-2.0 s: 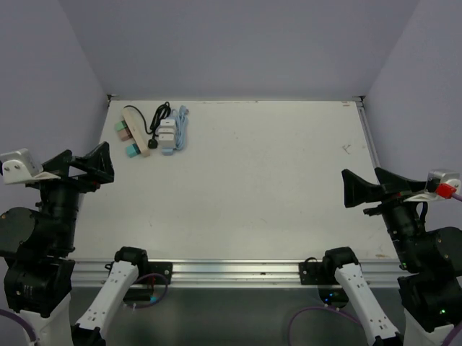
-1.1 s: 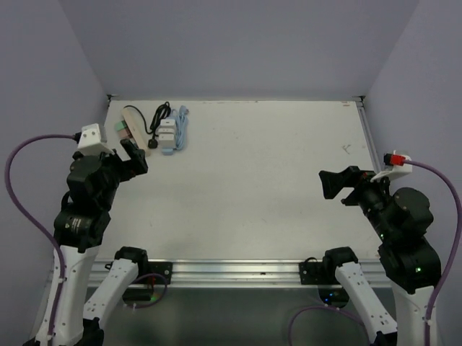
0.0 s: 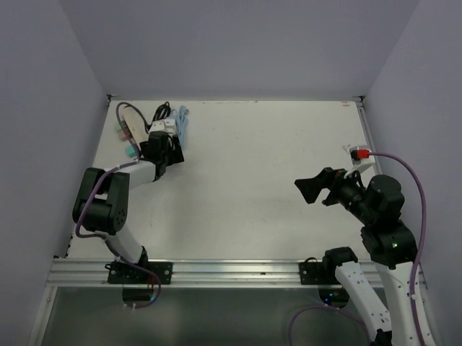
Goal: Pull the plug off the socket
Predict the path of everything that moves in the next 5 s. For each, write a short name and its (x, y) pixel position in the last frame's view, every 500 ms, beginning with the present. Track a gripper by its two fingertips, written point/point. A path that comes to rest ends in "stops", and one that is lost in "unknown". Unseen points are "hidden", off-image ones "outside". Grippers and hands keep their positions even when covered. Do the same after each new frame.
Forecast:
light blue power strip: (173, 132) (173, 132) (175, 130) (191, 141) (220, 163) (248, 183) stops
slim white plug adapter: (167, 123) hidden hidden hidden hidden hidden (242, 180) (242, 180) (242, 180) (242, 180) hidden
white cube charger plug: (167, 131) hidden hidden hidden hidden hidden hidden (240, 189) (240, 189) hidden hidden
robot's left gripper: (157, 159)/(178, 154) (162, 141)/(182, 139) (165, 139)/(180, 137) (177, 149)/(192, 147) (213, 178)/(229, 177) (231, 203)/(252, 205) (228, 207)/(253, 211) (220, 202)/(246, 205) (211, 205)/(237, 208) (222, 202)/(246, 206) (227, 197)/(249, 201)
robot's right gripper: (297, 180)/(318, 176) (295, 181)/(317, 176) (294, 180)/(316, 176) (295, 182)/(317, 176) (297, 187)/(318, 180) (295, 194)/(316, 188) (289, 197)/(308, 195) (284, 198)/(302, 199) (281, 200)/(297, 205) (275, 201)/(290, 208) (265, 202)/(280, 209)

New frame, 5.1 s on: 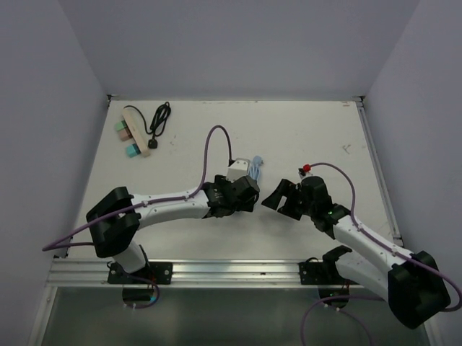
light blue power strip: (248, 185) (248, 185) (248, 185) (251, 182) (252, 182) (254, 181) (255, 180) (258, 178) (259, 179) (255, 179) (254, 176)
slim white plug adapter: hidden hidden hidden hidden hidden hidden hidden (247, 175) (247, 178) (241, 179) (237, 179)
robot's left gripper: (226, 197)/(248, 201) (230, 199)/(245, 201) (231, 199)/(246, 201) (238, 196)/(253, 197) (240, 196)/(254, 195) (240, 196)/(255, 195) (240, 198)/(254, 197) (242, 195)/(256, 191) (243, 202)/(254, 196) (239, 204)/(250, 197) (235, 198)/(246, 190)
robot's right gripper: (262, 202)/(277, 209) (259, 205)/(273, 211) (251, 214)/(264, 219) (242, 211)/(253, 215) (240, 206)/(247, 210) (243, 204)/(249, 208) (244, 205)/(248, 207) (251, 201)/(256, 202) (254, 206)/(260, 207) (252, 206)/(257, 207) (250, 201)/(255, 203)

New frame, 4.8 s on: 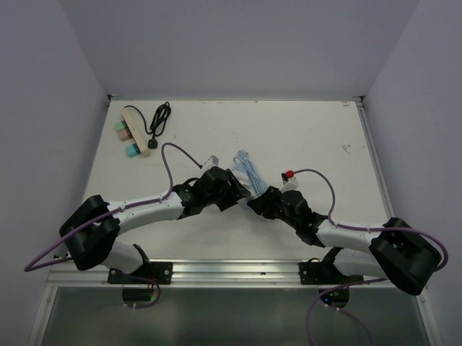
slim white plug adapter: (239, 177) (234, 184) (225, 188) (209, 187) (204, 187) (202, 189) (202, 190) (202, 190) (202, 190) hidden hidden
flat white plug adapter: (246, 193) (254, 190) (256, 189) (256, 190) (256, 190) (256, 190) (256, 190) (254, 190) (252, 191) (251, 194) (251, 196)
robot's left gripper: (237, 200)/(248, 192) (228, 192)/(239, 183) (223, 193)/(234, 185) (202, 194)/(213, 187) (196, 189)/(210, 180) (180, 187)/(200, 179) (171, 181)/(193, 181) (174, 186)/(196, 187) (176, 187)/(197, 188) (195, 189)/(215, 193) (227, 183)/(244, 192)
robot's right gripper: (251, 202)/(256, 204) (263, 202)/(267, 204) (273, 202)/(273, 202) (274, 207)/(277, 207) (270, 204)/(292, 202) (271, 191)/(295, 186) (270, 193)/(290, 186) (262, 190)/(276, 183) (258, 192)/(269, 187) (259, 197)/(264, 195) (262, 199)/(267, 197)

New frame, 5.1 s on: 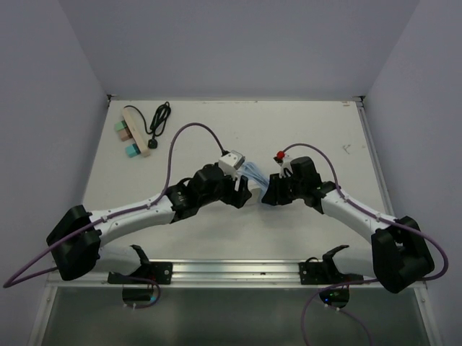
light blue power strip: (258, 180) (258, 180) (259, 180) (260, 181) (261, 182) (261, 183) (265, 179) (275, 181) (277, 183) (273, 185) (266, 191)
white cube charger plug: (246, 187) (247, 188) (248, 187) (248, 188) (249, 188) (249, 189) (253, 184) (262, 186) (263, 188) (260, 190) (255, 196)
flat white plug adapter: (251, 196) (253, 196) (253, 196) (253, 196) (253, 197) (253, 197) (245, 191) (224, 189) (214, 199) stops
robot's left gripper: (235, 185)/(251, 194) (244, 194)/(253, 199) (246, 192)/(254, 196) (247, 194)/(254, 197) (248, 197)/(254, 200) (250, 198)/(254, 200) (243, 192)/(246, 194) (226, 191)/(229, 192) (212, 200)/(216, 200) (203, 200)/(221, 199) (223, 196)/(240, 203)
robot's right gripper: (263, 200)/(268, 198) (264, 201)/(269, 200) (264, 201)/(269, 200) (264, 202)/(269, 201) (264, 203)/(269, 202) (264, 203)/(269, 202) (265, 200)/(271, 199) (273, 204)/(279, 203) (274, 206)/(280, 205) (271, 208)/(277, 207) (268, 214)/(273, 213)

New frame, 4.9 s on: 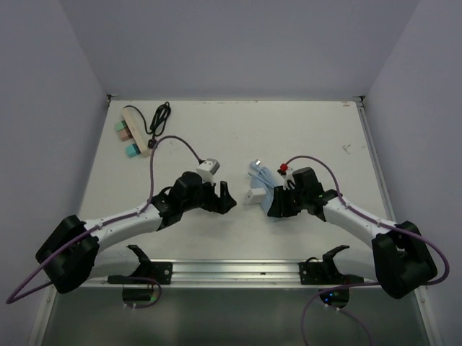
light blue power strip: (266, 190) (266, 192) (266, 193) (267, 194) (265, 197) (263, 199) (263, 201) (262, 203) (262, 203) (259, 204) (257, 202)
white cube charger plug: (256, 196) (255, 197) (254, 198) (255, 198) (252, 203) (251, 204) (251, 205) (251, 205) (251, 205) (249, 206) (246, 205)
robot's left gripper: (218, 197)/(235, 203) (243, 191)/(257, 201) (250, 196)/(258, 204) (252, 198)/(258, 204) (250, 203)/(255, 209) (249, 204)/(255, 210) (250, 204)/(255, 210) (247, 204)/(258, 215) (251, 205)/(256, 210) (249, 205)/(254, 211) (245, 204)/(250, 209)
robot's right gripper: (268, 214)/(274, 213) (267, 216)/(272, 215) (267, 217)/(272, 216) (268, 218)/(273, 216) (263, 215)/(272, 213) (259, 211)/(268, 209) (261, 210)/(265, 209) (260, 211)/(264, 211) stops

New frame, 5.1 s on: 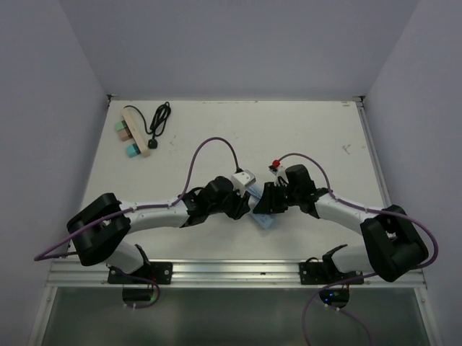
light blue power strip: (256, 202) (255, 200) (257, 196) (264, 192) (271, 188) (271, 188) (271, 188) (272, 188) (278, 185) (306, 176) (331, 170)
white cube charger plug: (245, 205) (243, 203) (240, 200) hidden hidden hidden (197, 201) stops
robot's left gripper: (244, 204)/(250, 209) (241, 202)/(247, 207) (238, 200)/(245, 205) (234, 181)/(241, 184) (193, 190)/(201, 191) (189, 203)/(197, 202) (194, 201)/(202, 200) (179, 205)/(196, 198) (190, 204)/(206, 198) (160, 172)/(183, 165) (139, 179)/(165, 171)
robot's right gripper: (256, 210)/(261, 210) (254, 208)/(259, 208) (252, 207)/(257, 207) (265, 200)/(271, 200) (266, 199)/(272, 200) (266, 199)/(272, 200) (267, 199)/(272, 200) (267, 199)/(273, 200) (269, 197)/(275, 198) (301, 181)/(307, 184) (325, 172)/(331, 175)

